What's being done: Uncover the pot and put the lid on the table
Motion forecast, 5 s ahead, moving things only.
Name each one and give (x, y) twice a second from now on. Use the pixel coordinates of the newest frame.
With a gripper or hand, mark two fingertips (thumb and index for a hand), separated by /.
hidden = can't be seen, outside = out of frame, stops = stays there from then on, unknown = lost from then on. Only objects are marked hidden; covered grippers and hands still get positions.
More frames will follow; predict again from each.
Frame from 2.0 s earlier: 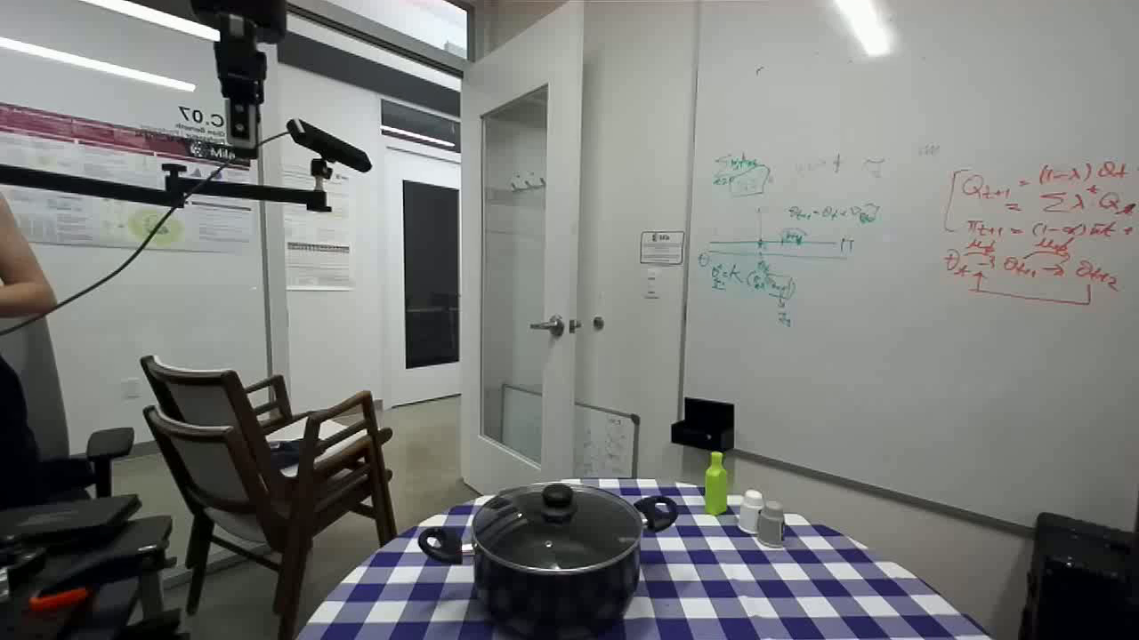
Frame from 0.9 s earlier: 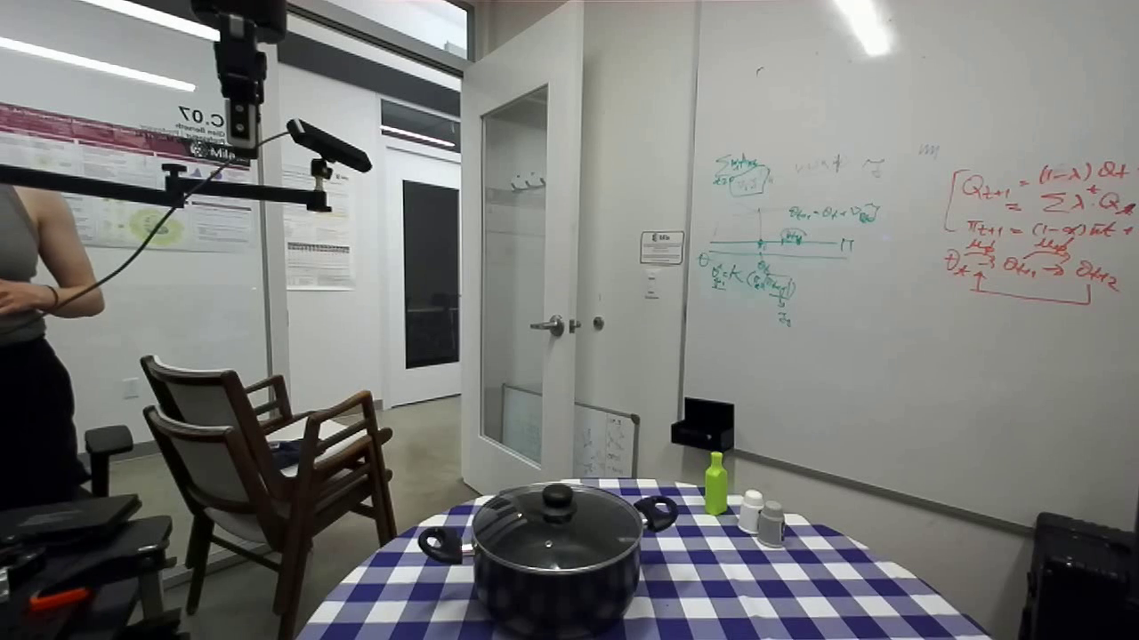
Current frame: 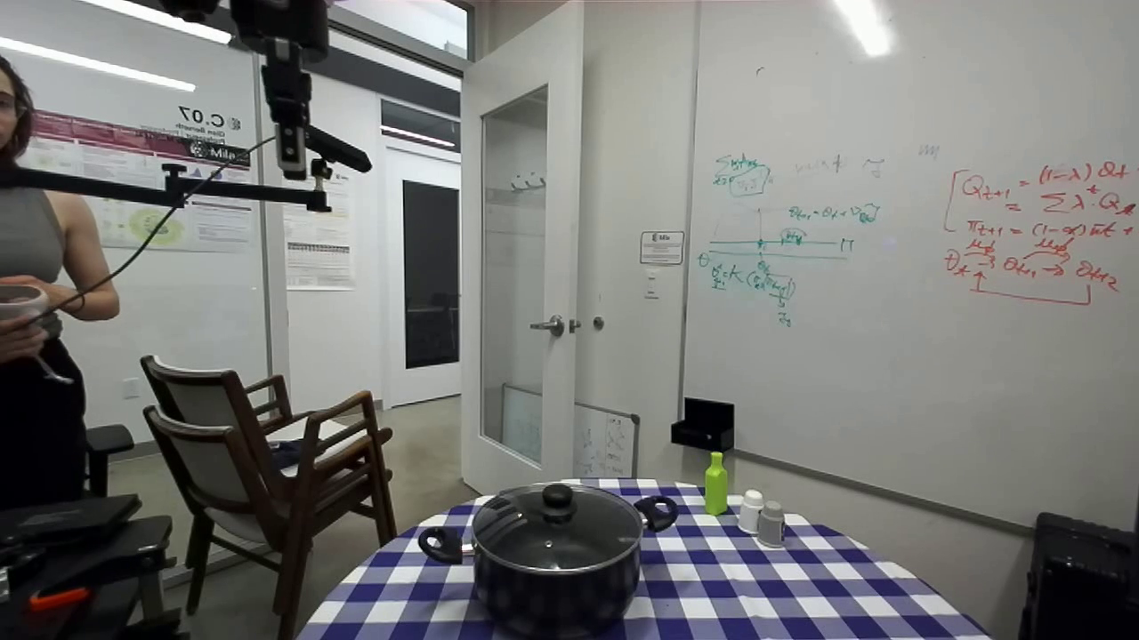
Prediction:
human hand on the left: (21, 306)/(46, 329) (93, 331)/(123, 339) (84, 327)/(110, 332) (89, 345)/(116, 346) (91, 343)/(117, 343) (89, 394)/(116, 396) (87, 445)/(114, 448) (86, 468)/(112, 470) (61, 486)/(87, 491) outside outside
human hand on the right: (14, 277)/(0, 288) (48, 292)/(33, 305) (82, 295)/(66, 308) (98, 285)/(82, 296) (100, 270)/(85, 281) (60, 313)/(45, 323) (20, 355)/(5, 364) (14, 366)/(0, 376) (14, 369)/(0, 380) (13, 376)/(0, 387) (12, 383)/(0, 395)
gripper: (295, 169)/(299, 181) (434, 226)/(404, 228) (506, 248)/(468, 248) (523, 258)/(488, 264) (541, 255)/(504, 272) (546, 261)/(508, 277) (578, 347)/(538, 352) (582, 417)/(540, 409) (566, 461)/(525, 445) (564, 483)/(524, 464) (577, 486)/(537, 467)

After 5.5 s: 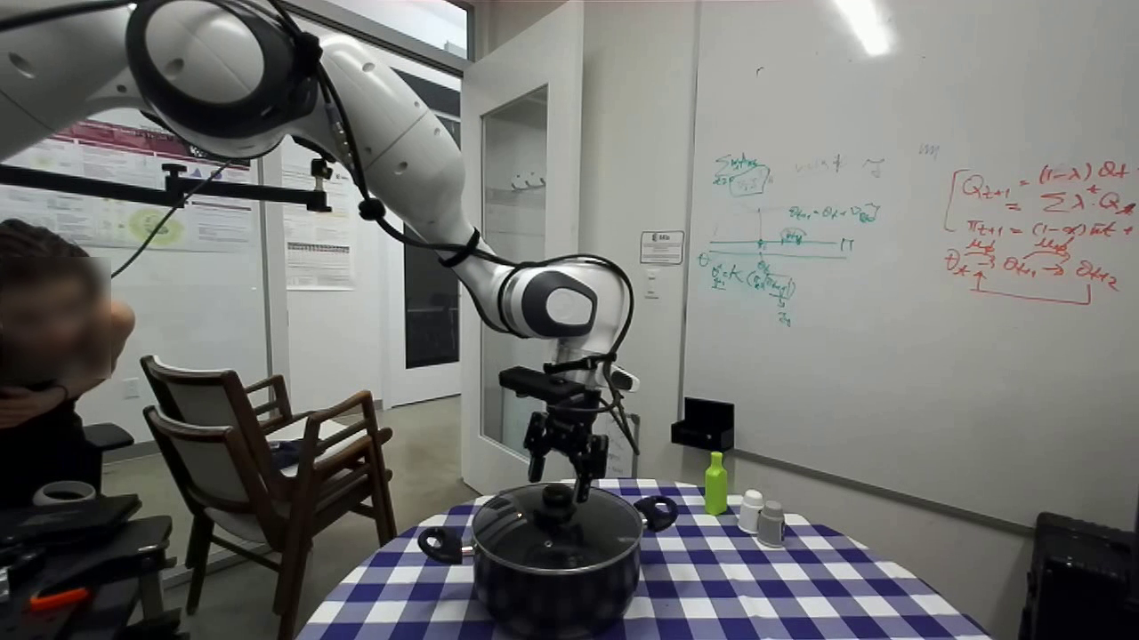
glass pot lid with black knob: (557, 524) (557, 524) (559, 523) (557, 508) (550, 414) (504, 437) (468, 522) (468, 598) (536, 638) hidden hidden
human hand on the left: outside outside outside (62, 416)/(91, 420) (4, 391)/(18, 396) outside outside outside outside outside outside
human hand on the right: (11, 391)/(0, 404) (11, 389)/(0, 400) (11, 379)/(0, 389) (12, 311)/(0, 319) (5, 284)/(0, 297) outside outside outside outside outside outside
gripper: (576, 506)/(536, 485) (578, 516)/(539, 496) (566, 511)/(544, 499) (566, 494)/(544, 483) (557, 398)/(537, 390) (510, 407)/(499, 392) (441, 515)/(443, 484) (459, 576)/(461, 538) outside/(522, 625) outside outside

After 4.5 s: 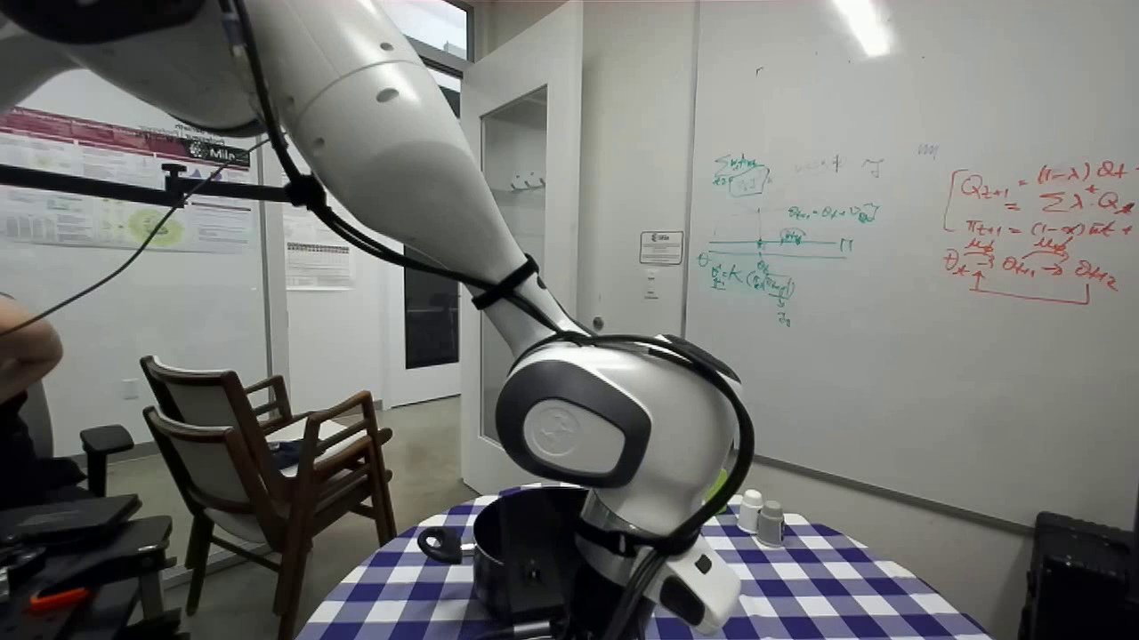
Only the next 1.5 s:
gripper: outside outside outside outside/(522, 599)

